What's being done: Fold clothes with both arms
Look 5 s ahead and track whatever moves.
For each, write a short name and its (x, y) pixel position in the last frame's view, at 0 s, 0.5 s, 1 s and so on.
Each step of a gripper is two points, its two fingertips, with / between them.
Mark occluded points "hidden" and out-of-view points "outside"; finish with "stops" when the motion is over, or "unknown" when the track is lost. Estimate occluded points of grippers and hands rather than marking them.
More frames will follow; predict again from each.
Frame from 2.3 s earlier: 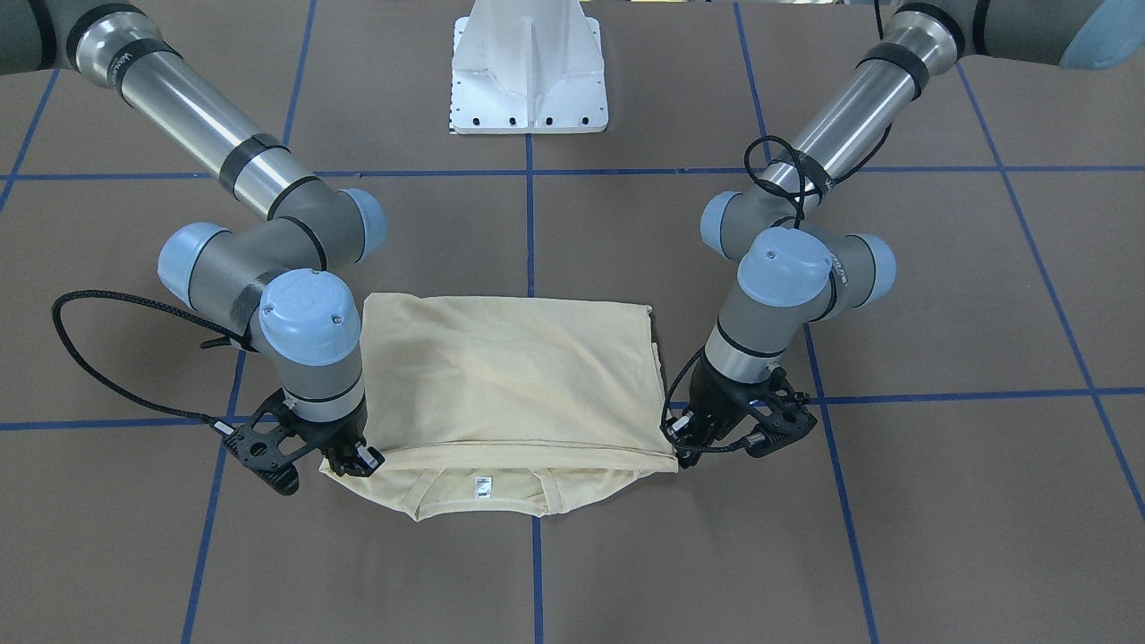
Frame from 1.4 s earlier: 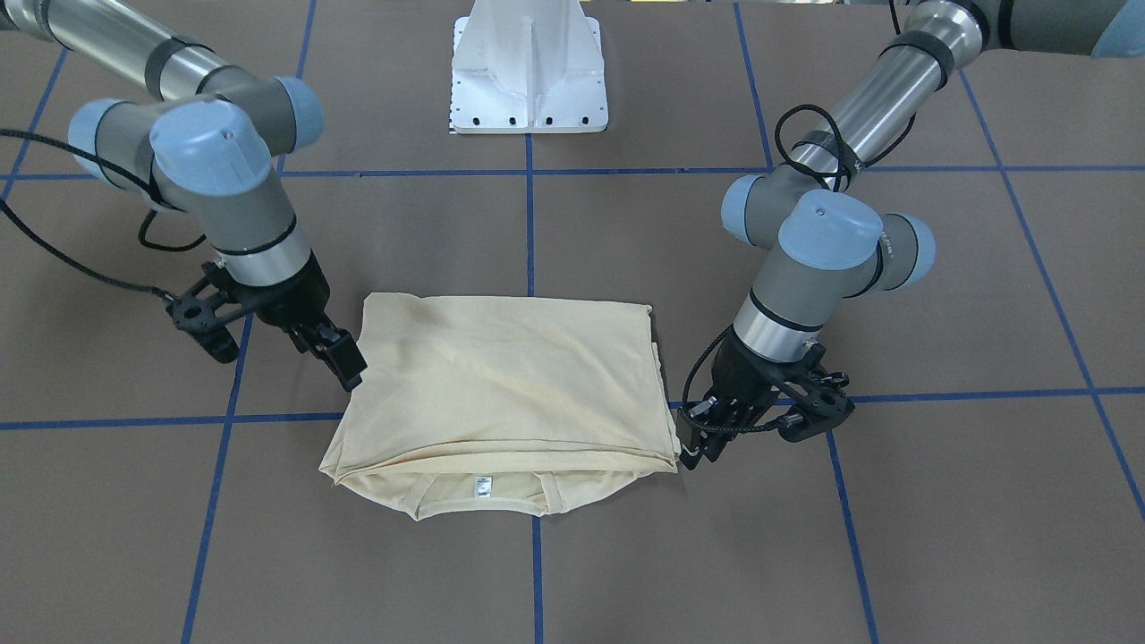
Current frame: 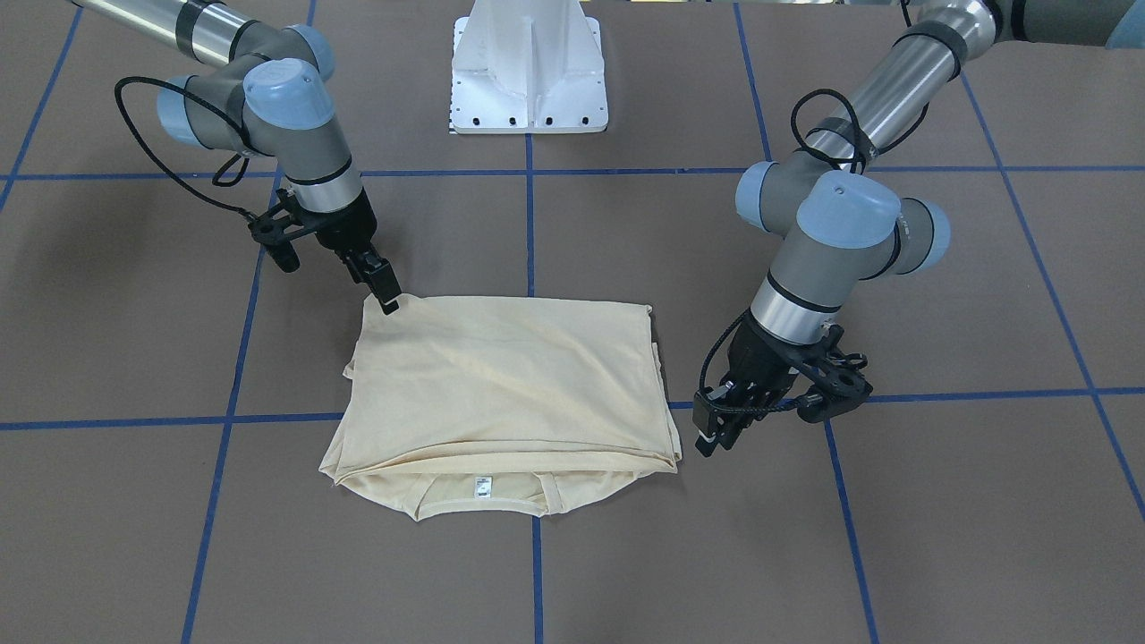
cream T-shirt: (506, 402) (506, 402) (504, 397) (485, 352) (444, 262) stops
robot's left gripper: (722, 446)/(702, 452) (723, 446)/(704, 453) (722, 446)/(703, 452) (697, 422)/(678, 426) (674, 342)/(648, 340) (645, 275)/(600, 267) (628, 239)/(582, 236) (605, 230)/(569, 228) (603, 236)/(574, 235) (604, 245)/(578, 245) (599, 246)/(580, 246)
robot's right gripper: (391, 311)/(364, 283) (387, 308)/(372, 293) (376, 290)/(375, 289) (390, 210)/(389, 209) (384, 121)/(383, 120) (386, 116)/(362, 94) (359, 179)/(324, 148) (342, 235)/(306, 203) (338, 241)/(302, 208) stops

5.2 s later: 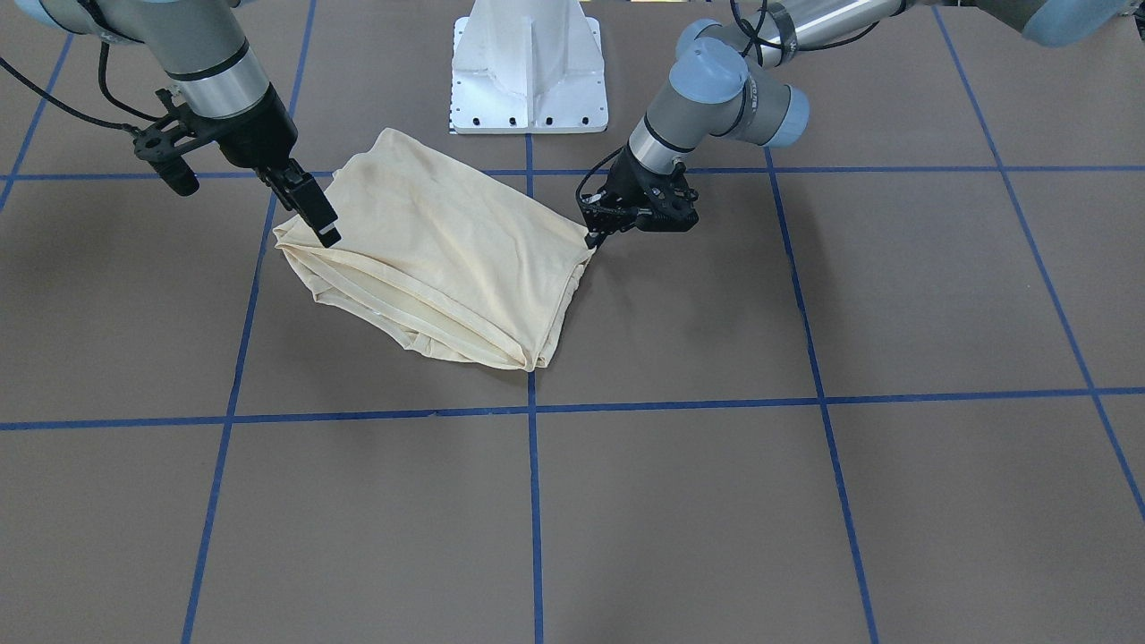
cream T-shirt: (440, 254) (462, 278) (505, 324) (530, 351) stops
robot's left gripper: (592, 247)/(587, 247) (604, 292)/(602, 292) (635, 427)/(633, 427) (663, 465)/(628, 466) (690, 418)/(649, 417) (694, 412)/(654, 412) (695, 412)/(655, 412) (696, 412)/(655, 412) (696, 412)/(656, 413) (697, 412)/(657, 412) (702, 385)/(664, 384)
robot's right gripper: (333, 243)/(298, 210) (334, 243)/(299, 209) (349, 242)/(313, 210) (414, 247)/(376, 217) (454, 234)/(421, 204) (461, 233)/(433, 203) (458, 238)/(432, 208) (457, 241)/(433, 212) (454, 240)/(436, 218) (451, 231)/(451, 230) (452, 225)/(451, 224)

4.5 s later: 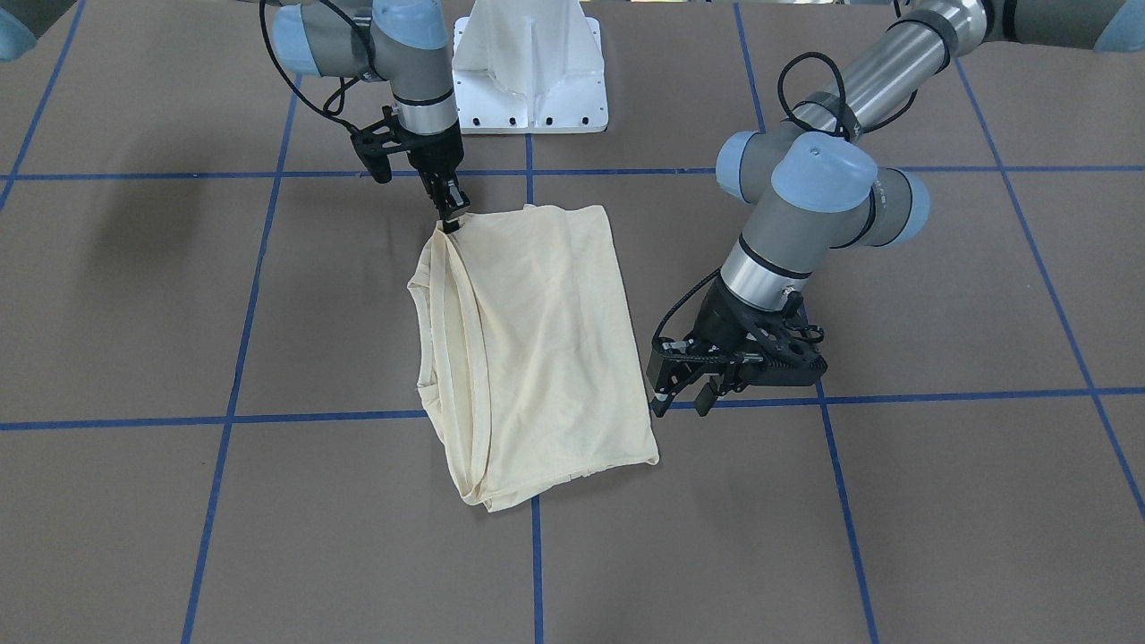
cream T-shirt: (530, 351) (527, 343) (525, 336) (524, 333) (524, 333) (524, 333) (523, 324) (521, 307) (519, 294) (522, 315) (525, 336)
robot's left gripper: (697, 412)/(657, 412) (702, 385)/(663, 385) (666, 267)/(636, 268) (620, 193)/(596, 199) (618, 202)/(594, 210) (607, 197)/(586, 204) (601, 200)/(590, 204) (595, 199)/(594, 199) (584, 133)/(583, 133) (583, 166)/(583, 166) (609, 270)/(608, 271)
robot's right gripper: (451, 231)/(451, 230) (452, 225)/(451, 224) (450, 204)/(449, 203) (446, 202)/(445, 200) (445, 201)/(445, 200) (445, 201)/(445, 200) (445, 201)/(445, 200) (445, 200)/(445, 199) (433, 166)/(432, 165) (421, 218)/(421, 216) (439, 320)/(438, 318)

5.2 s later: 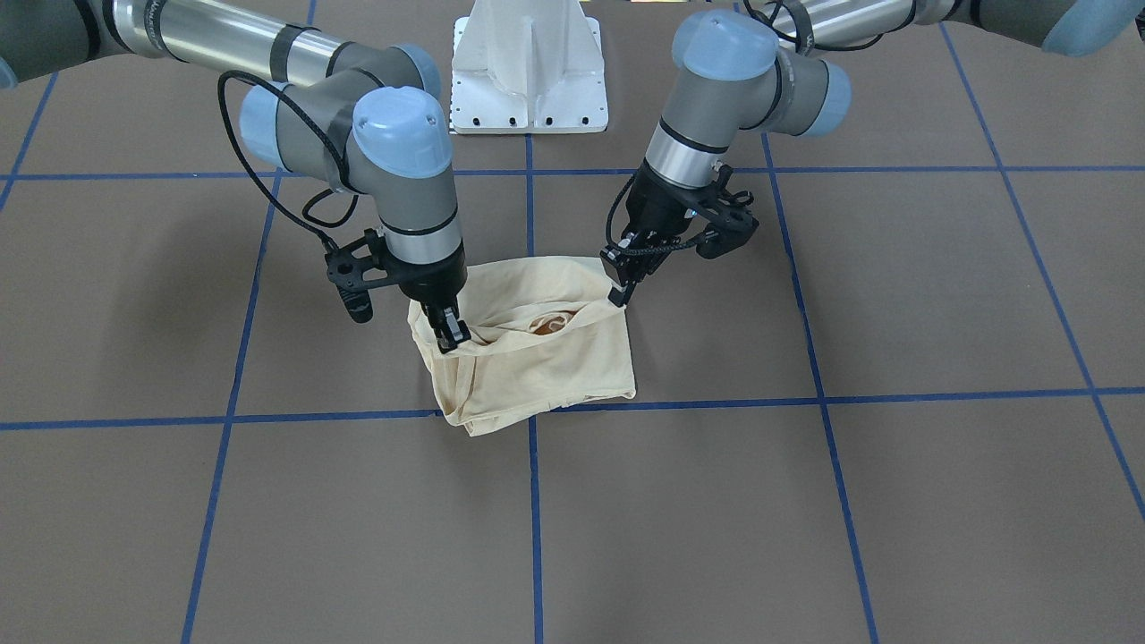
cream T-shirt: (526, 343) (534, 361) (540, 378) stops
robot's left gripper: (616, 304)/(616, 304) (623, 369)/(623, 369) (649, 403)/(648, 404) (661, 426)/(658, 427) (700, 435)/(691, 439) (813, 370)/(802, 369) (1048, 320)/(1033, 316) outside outside outside outside
robot's right gripper: (448, 348)/(448, 347) (456, 389)/(455, 387) (453, 424)/(451, 422) (454, 468)/(430, 430) (378, 502)/(340, 445) (170, 484)/(116, 444) outside outside outside outside outside

